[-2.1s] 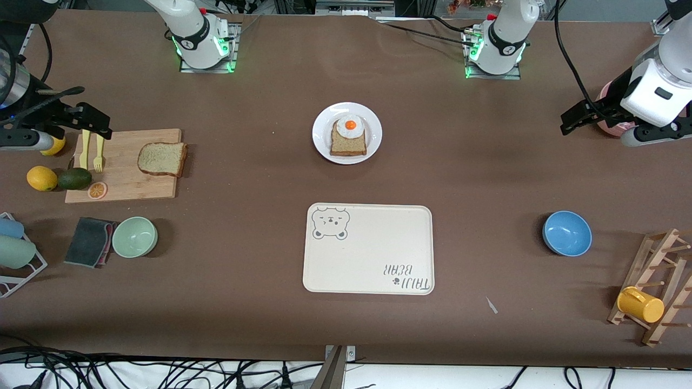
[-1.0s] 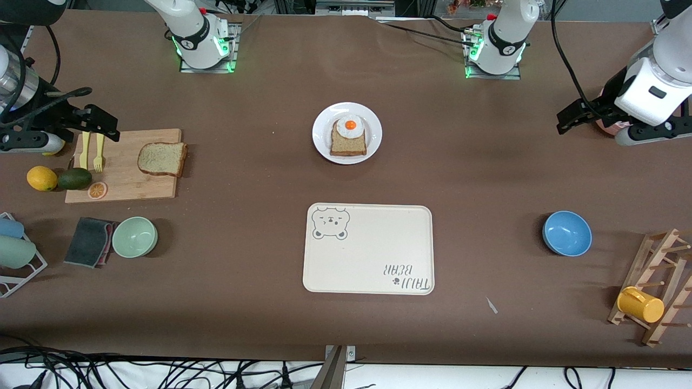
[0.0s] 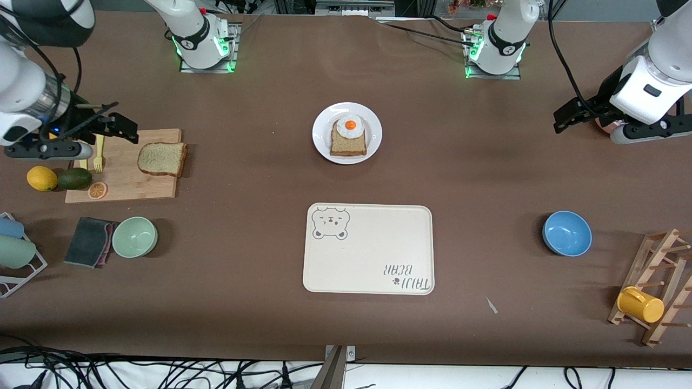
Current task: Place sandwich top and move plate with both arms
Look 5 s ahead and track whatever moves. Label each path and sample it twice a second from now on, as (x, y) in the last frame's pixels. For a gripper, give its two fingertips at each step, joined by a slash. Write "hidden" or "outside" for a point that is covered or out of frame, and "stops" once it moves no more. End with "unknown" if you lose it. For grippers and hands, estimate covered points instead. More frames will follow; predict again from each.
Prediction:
plain bread slice: (162, 159) (162, 159) (162, 159) (162, 159) (162, 159) (162, 159) (162, 159) (160, 162) (157, 167) (213, 155) (284, 138)
robot's right gripper: (95, 140)/(134, 140) (135, 152)/(170, 153) (146, 148)/(180, 150) (156, 151)/(187, 156) (161, 151)/(188, 157) (158, 151)/(184, 157) (163, 151)/(184, 156) (168, 153)/(179, 156) (163, 157)/(168, 157) (192, 146)/(195, 146) (283, 121)/(286, 121)

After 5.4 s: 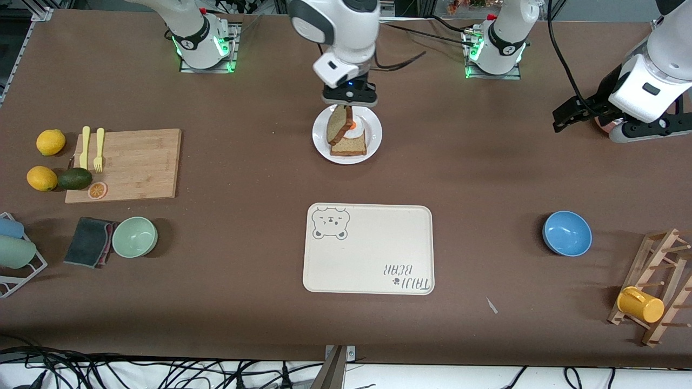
robot's left gripper: (556, 127)/(598, 122) (557, 127)/(598, 122) (557, 127)/(598, 122) (559, 127)/(600, 121) (558, 126)/(600, 121) (552, 124)/(595, 119) (558, 122)/(601, 117) (560, 126)/(601, 120) (529, 151)/(568, 147) (503, 158)/(539, 156) (491, 161)/(525, 161)
robot's right gripper: (345, 107)/(348, 107) (345, 110)/(348, 111) (356, 114)/(359, 114) (351, 115)/(354, 116) (350, 112)/(353, 113) (345, 112)/(348, 113) (344, 109)/(364, 116) (296, 116)/(330, 123) (188, 137)/(224, 144) (95, 137)/(134, 145) (48, 134)/(90, 141)

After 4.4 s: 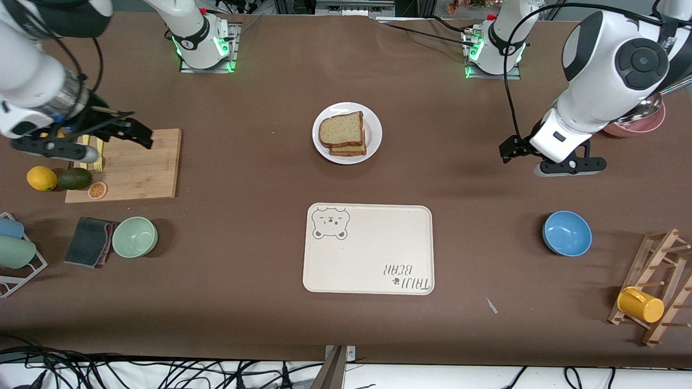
robot's left gripper: (505, 159)/(541, 157) (496, 159)/(530, 158) (476, 167)/(507, 167) (446, 157)/(474, 158) (414, 147)/(436, 148) (392, 135)/(409, 142) (380, 128)/(395, 135) (374, 124)/(387, 129) (371, 124)/(381, 128) (368, 123)/(378, 127) (367, 125)/(375, 128)
robot's right gripper: (109, 138)/(147, 145) (53, 134)/(94, 141) (42, 135)/(84, 139) (48, 133)/(90, 135) (58, 139)/(99, 140) (55, 139)/(97, 141) (60, 139)/(103, 140) (61, 140)/(106, 140) (67, 141)/(110, 141) stops

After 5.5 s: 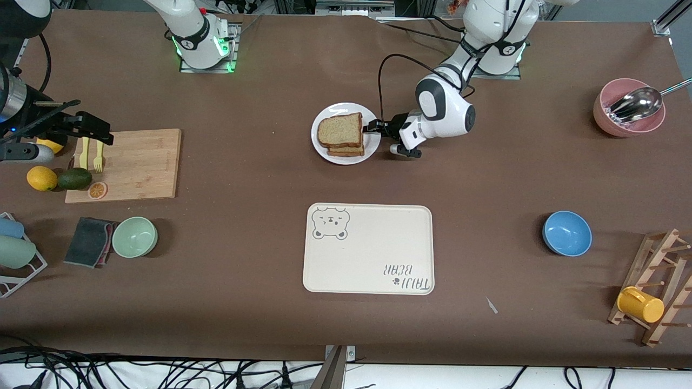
plain bread slice: (341, 131) (339, 131) (339, 132) (340, 134) (345, 144) (349, 165) (353, 191) (356, 217) (360, 231) (363, 236) (365, 241)
white round plate: (346, 133) (346, 133) (345, 134) (346, 135) (350, 145) (354, 166) (357, 191) (360, 216) (363, 230) (366, 235) (369, 240)
bread slice with fried egg: (346, 138) (346, 138) (345, 139) (346, 141) (350, 151) (355, 172) (358, 197) (362, 223) (365, 237) (367, 243) (370, 247)
robot's left gripper: (363, 129)/(370, 131) (364, 131)/(368, 132) (365, 134)/(367, 134) (366, 134)/(367, 134) (370, 143)/(371, 144) (378, 159)/(379, 159) (383, 183)/(384, 183) (381, 211)/(382, 211) (380, 222)/(382, 222) (386, 226)/(387, 226) (386, 227)/(389, 226)
robot's right gripper: (68, 141)/(110, 141) (69, 141)/(111, 141) (70, 141)/(112, 140) (68, 141)/(111, 140) (62, 140)/(106, 141) (58, 145)/(102, 146) (59, 149)/(103, 150) (61, 149)/(104, 150) (61, 149)/(104, 151) (57, 149)/(101, 151) (49, 148)/(92, 150)

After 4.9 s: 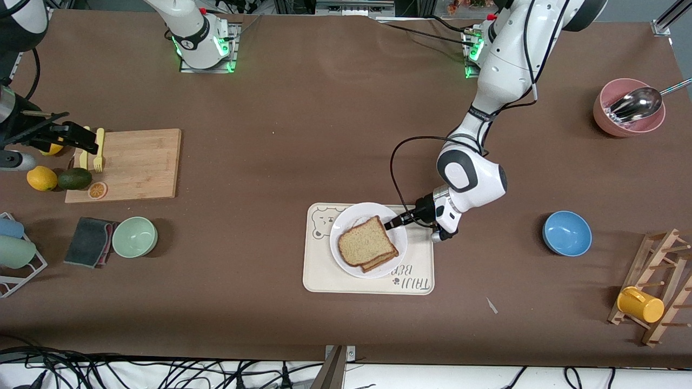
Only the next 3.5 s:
robot's left gripper: (386, 227)/(388, 226) (392, 225)/(400, 224) (411, 208)/(423, 209) (453, 178)/(479, 189) (490, 158)/(519, 170) (550, 128)/(588, 142) (583, 106)/(627, 116) (580, 123)/(624, 132)

